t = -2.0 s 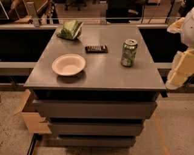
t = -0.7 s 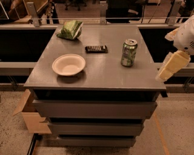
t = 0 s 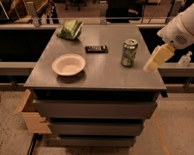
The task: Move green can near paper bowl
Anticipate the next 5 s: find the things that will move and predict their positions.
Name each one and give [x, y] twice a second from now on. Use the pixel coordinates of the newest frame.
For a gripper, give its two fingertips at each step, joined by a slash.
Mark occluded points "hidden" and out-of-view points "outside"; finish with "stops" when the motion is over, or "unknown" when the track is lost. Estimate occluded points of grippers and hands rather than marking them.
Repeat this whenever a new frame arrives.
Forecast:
green soda can: [129, 53] [129, 53] [129, 53] [129, 53] [129, 53] [128, 50] [128, 47] [127, 42] [119, 45] [110, 50] [104, 56]
white and yellow robot gripper: [146, 70]/[158, 34] [134, 62]/[147, 31] [126, 58]/[140, 32] [124, 58]/[135, 38] [122, 58]/[130, 43] [122, 54]/[128, 41] [122, 50]/[127, 39] [121, 45]/[126, 33] [114, 48]/[119, 36] [105, 54]/[109, 40] [100, 59]/[104, 44]

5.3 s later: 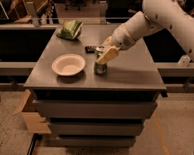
green soda can: [101, 60] [98, 60] [97, 60] [95, 58] [94, 56] [93, 57] [93, 59] stops
white and yellow robot gripper: [97, 62]/[100, 48] [95, 63]/[97, 48] [93, 64]/[95, 48] [92, 62]/[94, 47] [90, 60]/[93, 45] [89, 60]/[91, 45] [89, 63]/[91, 48] [88, 64]/[91, 48] [87, 64]/[90, 49] [89, 65]/[92, 48] [97, 67]/[99, 44]

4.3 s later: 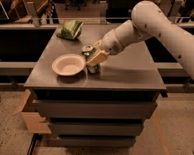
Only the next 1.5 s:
white and yellow robot gripper: [87, 64]/[90, 49] [94, 66]/[97, 45] [101, 69]/[104, 41] [106, 71]/[109, 38]

